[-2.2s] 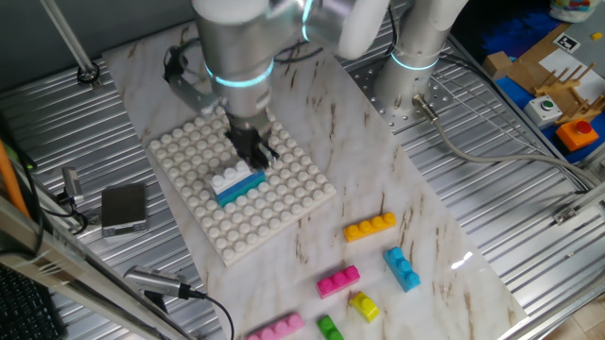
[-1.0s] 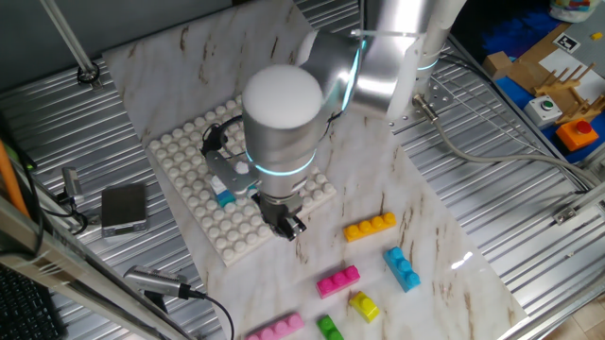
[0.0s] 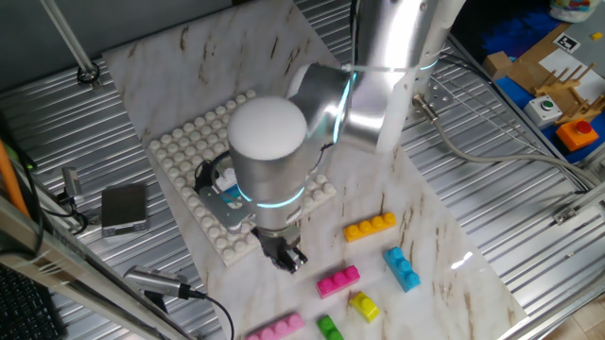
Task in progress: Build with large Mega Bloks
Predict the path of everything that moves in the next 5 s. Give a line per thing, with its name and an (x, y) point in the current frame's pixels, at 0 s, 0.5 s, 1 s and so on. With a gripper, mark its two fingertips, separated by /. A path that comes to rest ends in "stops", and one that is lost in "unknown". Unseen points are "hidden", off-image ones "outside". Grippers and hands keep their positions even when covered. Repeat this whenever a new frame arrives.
gripper: (283, 267)/(283, 267) (296, 305)/(296, 305) (296, 300)/(296, 300) (296, 300)/(296, 300) (294, 313)/(292, 311) (292, 326)/(281, 311) (283, 338)/(273, 324) outside/(269, 326) outside/(267, 327) stops

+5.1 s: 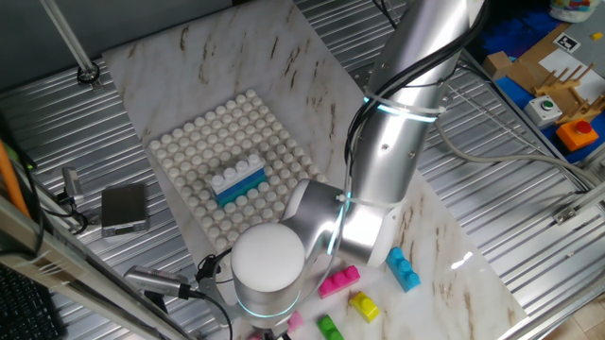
light pink four-stud block: (276, 331) (276, 326) (277, 303) (285, 276) (285, 276) (285, 277) (276, 254) (266, 227) (261, 211) (259, 208) (252, 189)
gripper: outside/(265, 328) (274, 338)/(267, 329) (276, 315)/(268, 305) (286, 284)/(276, 275) (285, 286)/(276, 277) (285, 286)/(276, 276) (277, 269)/(269, 260) (260, 226)/(252, 217) (260, 221)/(251, 212) (261, 220)/(253, 211) (250, 193)/(242, 185)

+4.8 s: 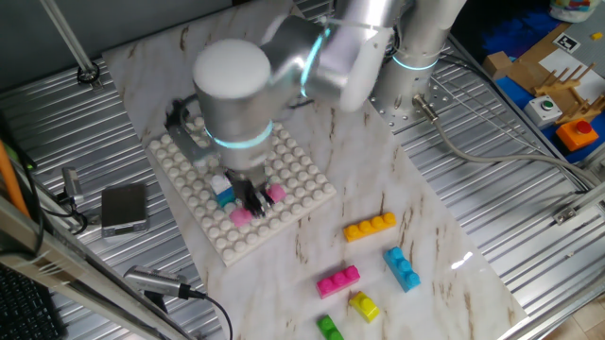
light pink four-stud block: (257, 205) (243, 172) (233, 161) (232, 163) (232, 166) stops
gripper: (257, 216)/(250, 207) (243, 182)/(235, 174) (231, 169)/(223, 161) (231, 171)/(223, 164) (229, 175)/(222, 168) stops

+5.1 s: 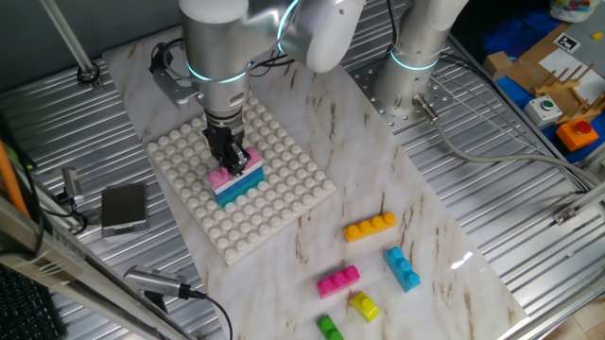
gripper: (232, 176)/(225, 169) (232, 176)/(225, 169) (232, 176)/(225, 169) (232, 177)/(223, 168) (235, 172)/(224, 162) (238, 164)/(228, 155) (233, 159)/(233, 159) stops

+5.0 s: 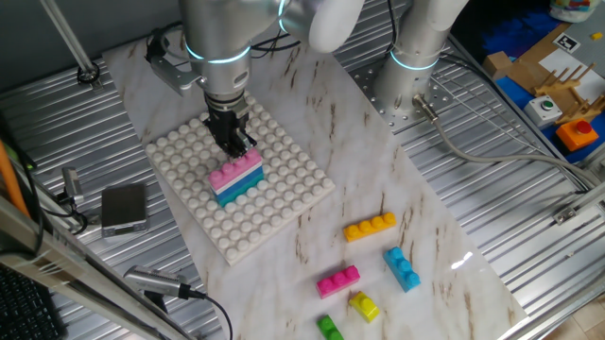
gripper: (232, 160)/(232, 160) (224, 168)/(224, 168) (223, 169)/(223, 169) (224, 170)/(224, 170) (228, 166)/(228, 166) (236, 162)/(236, 162) (237, 163)/(237, 163) (237, 163)/(237, 163) (234, 164)/(234, 164) (231, 180)/(231, 180) (230, 181)/(230, 181)

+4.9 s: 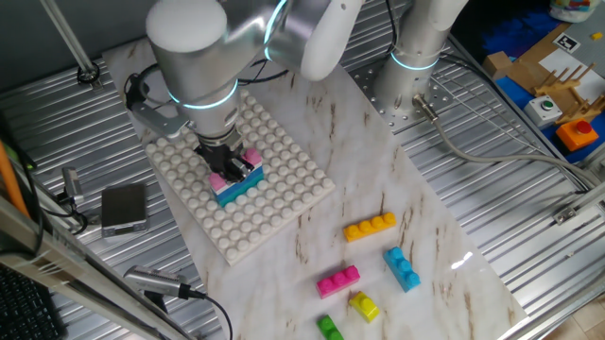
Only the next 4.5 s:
gripper: (230, 181)/(230, 181) (231, 179)/(231, 179) (243, 189)/(243, 189) (277, 217)/(277, 217) (279, 216)/(279, 216) (279, 217)/(279, 217) (303, 233)/(303, 233) (325, 253)/(325, 253) (325, 254)/(323, 252) (328, 258)/(321, 253)

